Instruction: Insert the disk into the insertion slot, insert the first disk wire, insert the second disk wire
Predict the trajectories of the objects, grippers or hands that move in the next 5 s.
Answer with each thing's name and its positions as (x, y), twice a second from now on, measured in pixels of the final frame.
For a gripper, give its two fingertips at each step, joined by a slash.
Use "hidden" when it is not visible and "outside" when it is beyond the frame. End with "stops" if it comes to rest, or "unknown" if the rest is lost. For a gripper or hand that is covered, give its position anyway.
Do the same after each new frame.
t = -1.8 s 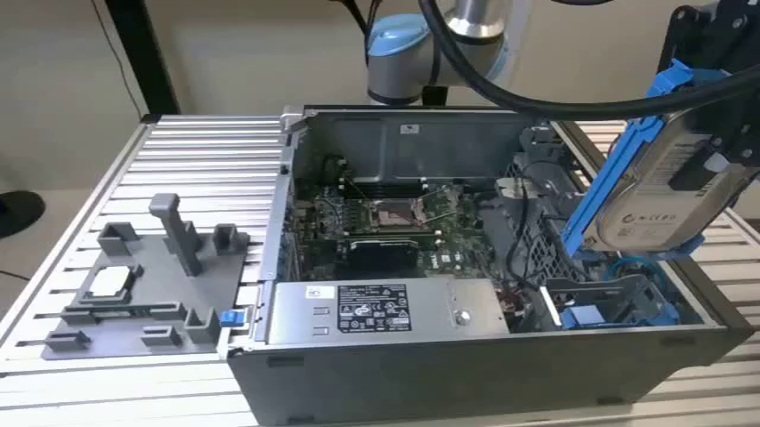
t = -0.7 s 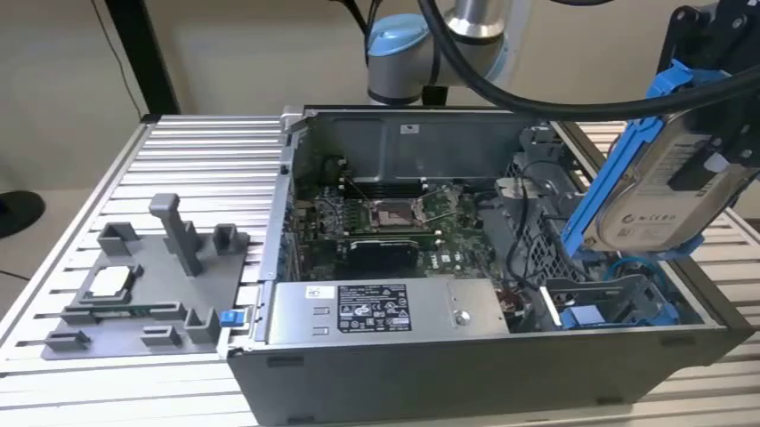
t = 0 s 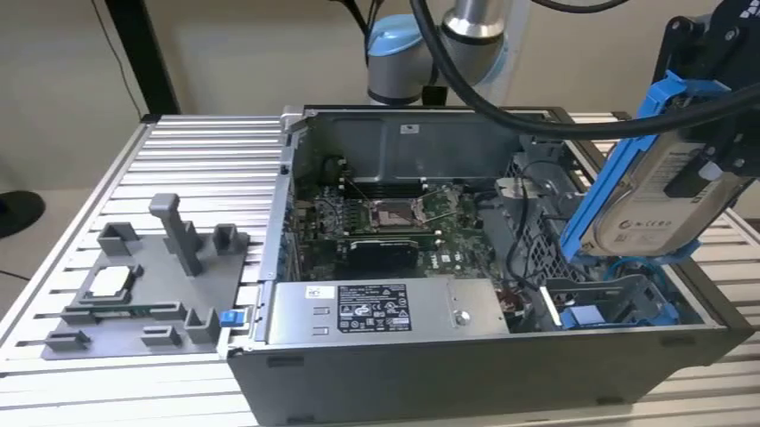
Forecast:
hard disk in blue caddy: (663, 176) (661, 179) (659, 182) (655, 187) (650, 193) (648, 195) (648, 195) (647, 196) (644, 200) (642, 206) (642, 210)
gripper: (668, 182)/(668, 182) (666, 186)/(666, 186) (665, 186)/(665, 186) (662, 192)/(662, 192) (657, 199)/(657, 199) (656, 200)/(656, 200) (655, 201)/(655, 201) (655, 201)/(655, 201) (651, 206)/(651, 206) (648, 211)/(648, 211) (649, 214)/(649, 214)

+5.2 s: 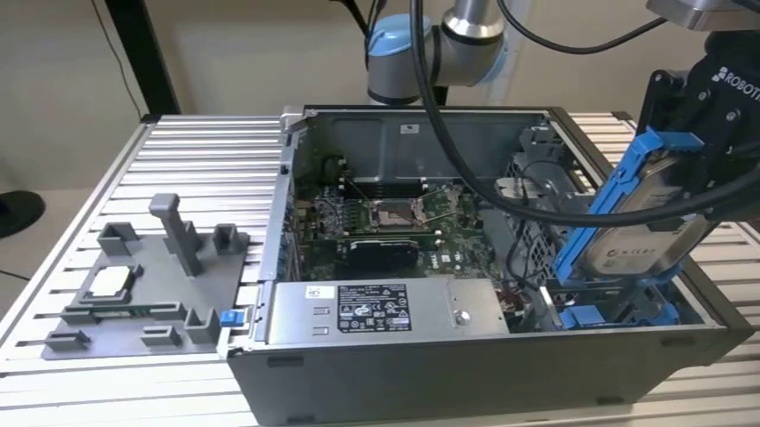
hard disk in blue caddy: (642, 212) (644, 215) (644, 215) (644, 216) (643, 220) (641, 226) (637, 232) (633, 240) (629, 246) (624, 252) (620, 259)
gripper: (651, 216)/(651, 216) (651, 219)/(651, 219) (652, 219)/(652, 219) (652, 219)/(652, 219) (652, 222)/(652, 222) (648, 228)/(648, 228) (646, 234)/(646, 234) (641, 242)/(641, 242) (636, 248)/(636, 248) (631, 255)/(631, 255) (628, 260)/(628, 260)

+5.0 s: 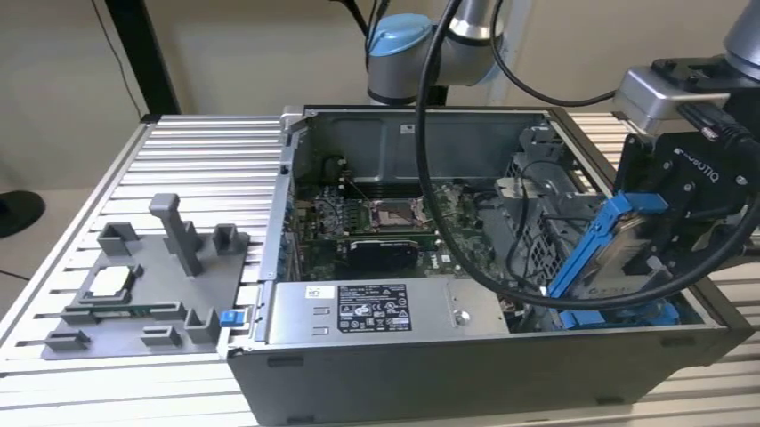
hard disk in blue caddy: (620, 259) (612, 275) (601, 291) (589, 315) stops
gripper: (628, 260)/(628, 260) (612, 221)/(661, 288) (614, 211)/(670, 285) (614, 210)/(670, 284) (616, 201)/(673, 274) (606, 197)/(660, 268) (596, 190)/(646, 258) (589, 187)/(636, 252) (587, 191)/(633, 256) stops

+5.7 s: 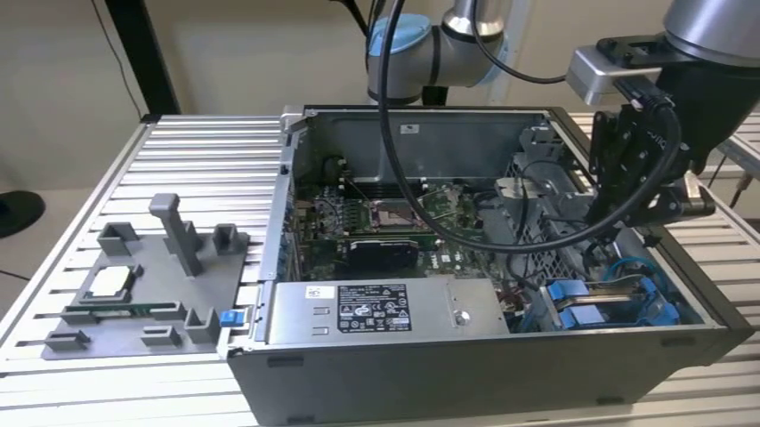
gripper: (599, 227)/(599, 227) (599, 226)/(599, 226) (599, 226)/(599, 226) (599, 226)/(599, 226) (601, 226)/(601, 226) (609, 228)/(609, 228) (617, 235)/(617, 235) (624, 245)/(624, 245) stops

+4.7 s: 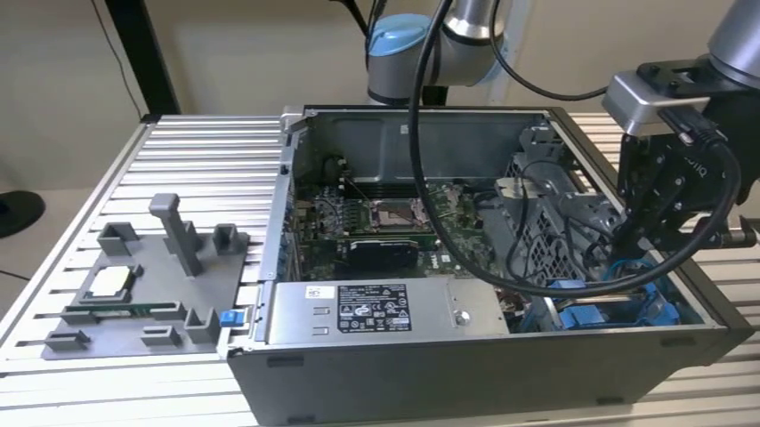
gripper: (626, 248)/(626, 248) (627, 248)/(627, 248) (627, 254)/(627, 254) (629, 261)/(629, 261) (633, 264)/(633, 264) (633, 267)/(633, 267) (633, 270)/(633, 270) stops

